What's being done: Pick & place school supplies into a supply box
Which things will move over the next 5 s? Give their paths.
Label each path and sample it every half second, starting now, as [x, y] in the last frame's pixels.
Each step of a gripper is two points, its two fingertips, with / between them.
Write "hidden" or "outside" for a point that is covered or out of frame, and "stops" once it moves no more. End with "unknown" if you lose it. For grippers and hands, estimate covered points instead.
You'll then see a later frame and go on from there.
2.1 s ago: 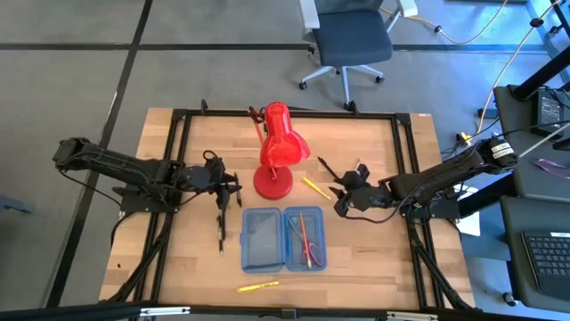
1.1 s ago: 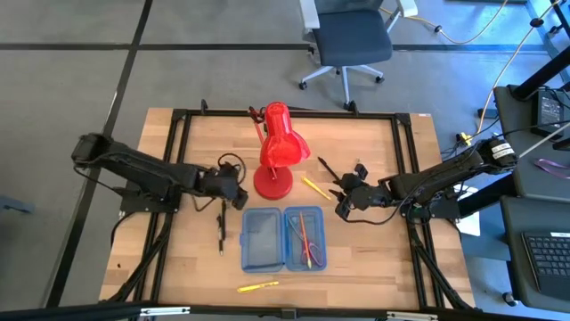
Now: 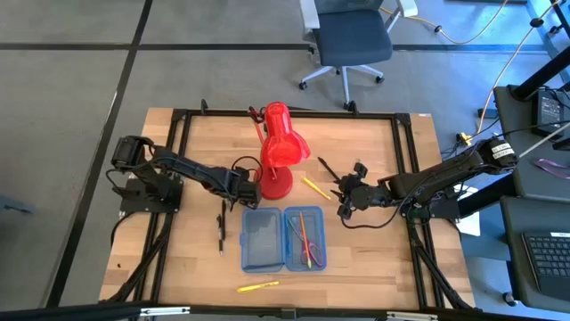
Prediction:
black pen: [238, 189] [239, 189] [242, 188] [273, 216] [297, 237] [303, 239] [307, 240] [313, 240] stops
robot's left gripper: [237, 194]/[243, 197] [239, 195]/[241, 196] [241, 192]/[243, 193] [271, 218]/[272, 219] [294, 241]/[295, 242] [300, 241]/[302, 242] [300, 237]/[304, 240] [281, 224]/[288, 228] [226, 227]/[235, 228] [210, 233]/[219, 233] [214, 227]/[222, 227]

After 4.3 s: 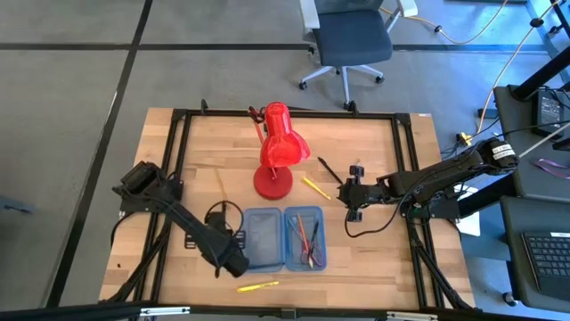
robot's left gripper: [213, 235]/[221, 235] [213, 227]/[221, 227] [215, 228]/[223, 228] [219, 230]/[220, 230] [228, 233]/[230, 233] [291, 226]/[292, 227] [304, 228]/[305, 229] [303, 227]/[306, 228] [302, 229]/[304, 231] [277, 217]/[283, 220] [234, 218]/[242, 220]

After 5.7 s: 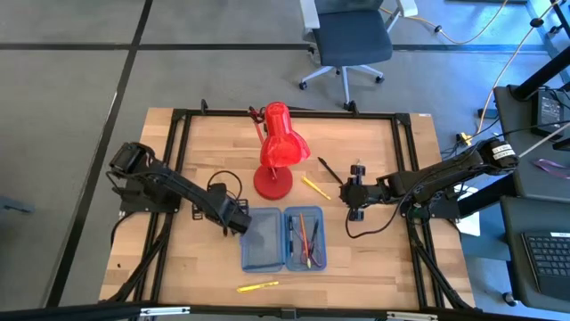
dark gray pen: [228, 218] [228, 216] [227, 215] [231, 215] [254, 218] [277, 220] [301, 227] stops
robot's left gripper: [220, 209]/[228, 208] [218, 208]/[226, 207] [219, 209]/[226, 208] [222, 209]/[224, 209] [229, 214]/[230, 214] [274, 214]/[275, 214] [309, 223]/[310, 223] [308, 225]/[310, 226] [307, 224]/[311, 227] [297, 248]/[298, 256] [273, 280]/[273, 289]

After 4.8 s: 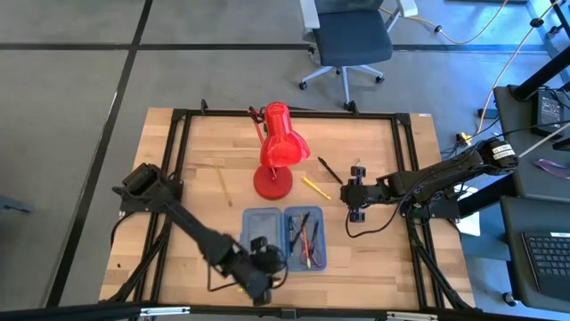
yellow highlighter: [257, 286] [257, 286] [257, 286] [257, 286] [256, 286] [258, 292] [274, 285] [298, 246] stops
robot's left gripper: [280, 270]/[280, 279] [272, 280]/[272, 291] [260, 292]/[259, 307] [248, 283]/[250, 297] [244, 281]/[246, 291] [245, 287]/[245, 290] [262, 292]/[262, 294] [291, 249]/[293, 251] [299, 247]/[302, 249] [302, 245]/[306, 249] [276, 217]/[283, 224]
robot's right gripper: [340, 198]/[341, 190] [339, 198]/[339, 190] [336, 198]/[337, 190] [334, 198]/[335, 190] [334, 198]/[335, 190] [334, 198]/[335, 190] [334, 198]/[335, 190] [334, 198]/[335, 190] [332, 198]/[334, 190] [328, 192]/[330, 183] [315, 187]/[317, 179]

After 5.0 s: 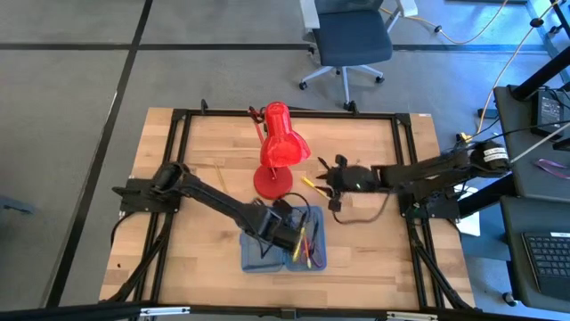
yellow marker: [316, 188] [316, 188] hidden hidden hidden [324, 221] [321, 227] [315, 238] [312, 241] stops
robot's left gripper: [276, 217]/[283, 224] [255, 189]/[263, 197] [255, 192]/[262, 199] [255, 193]/[262, 200] [254, 195]/[261, 202] [249, 200]/[258, 207] [254, 212]/[262, 220] [258, 219]/[266, 227] [258, 219]/[266, 226] [264, 219]/[271, 227] [300, 229]/[303, 240]
robot's right gripper: [315, 187]/[317, 179] [306, 180]/[308, 173] [306, 183]/[309, 176] [309, 187]/[311, 180] [310, 184]/[310, 182] [308, 197]/[307, 195] [320, 260]/[318, 259] [307, 254]/[305, 252] [308, 253]/[304, 250] [306, 242]/[301, 235] [318, 196]/[317, 188]

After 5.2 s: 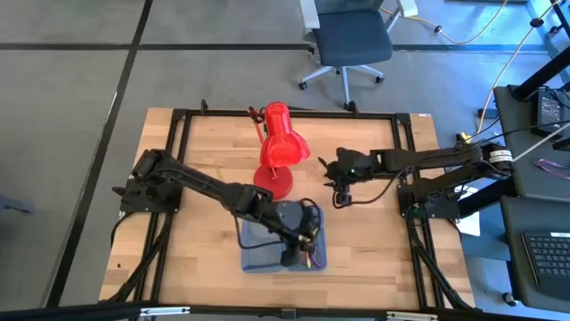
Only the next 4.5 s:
slim black pen: [330, 170] [330, 170] [330, 170] [330, 170] [335, 167] [338, 167] [323, 185] [311, 201] [309, 207] [310, 207]
robot's left gripper: [314, 240]/[314, 251] [294, 228]/[290, 239] [257, 202]/[254, 213] stops
robot's right gripper: [324, 186]/[325, 178] [323, 179]/[324, 171] [321, 160]/[325, 154] [321, 163]/[324, 157] [323, 163]/[324, 160] [323, 162]/[324, 160] [320, 164]/[320, 162] [311, 184]/[311, 183] [327, 206]/[325, 199] [330, 212]/[328, 201]

